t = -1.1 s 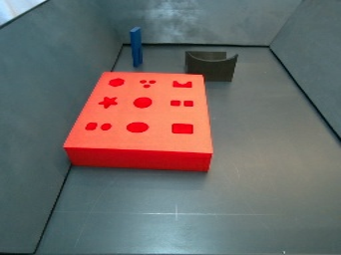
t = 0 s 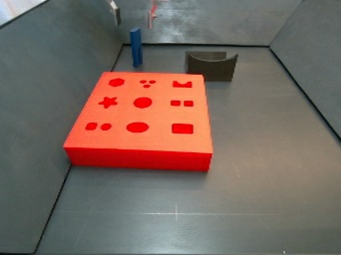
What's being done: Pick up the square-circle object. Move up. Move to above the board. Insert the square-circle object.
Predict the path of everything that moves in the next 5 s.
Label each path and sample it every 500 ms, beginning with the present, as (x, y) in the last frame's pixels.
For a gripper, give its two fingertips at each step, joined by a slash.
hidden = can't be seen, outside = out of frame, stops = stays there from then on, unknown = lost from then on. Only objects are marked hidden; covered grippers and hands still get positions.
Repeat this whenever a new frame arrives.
blue two-pronged square-circle peg: (136, 47) (135, 47) (134, 46) (135, 47) (136, 47) (137, 35) (137, 19) (137, 10) (138, 1) (140, 1) (150, 1)
gripper: (151, 28)/(122, 26) (150, 41)/(123, 38) (142, 42)/(130, 41) (142, 43)/(130, 41) (144, 43)/(131, 42) (143, 29)/(130, 28) (145, 12)/(131, 12) outside outside outside outside

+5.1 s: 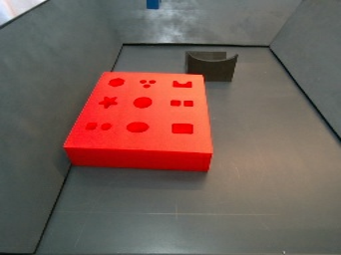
blue two-pronged square-circle peg: (153, 1) (155, 5) (154, 24) (133, 53) (118, 73) (112, 78) (111, 81) (99, 88) (86, 99) (92, 101) (97, 107)
gripper: outside outside (172, 9)/(147, 3) (153, 53)/(137, 44) (120, 73)/(113, 62) (113, 78)/(114, 66) (109, 82)/(118, 70) (92, 93)/(102, 80) (82, 103)/(92, 89) (90, 107)/(98, 93) (94, 114)/(102, 100)

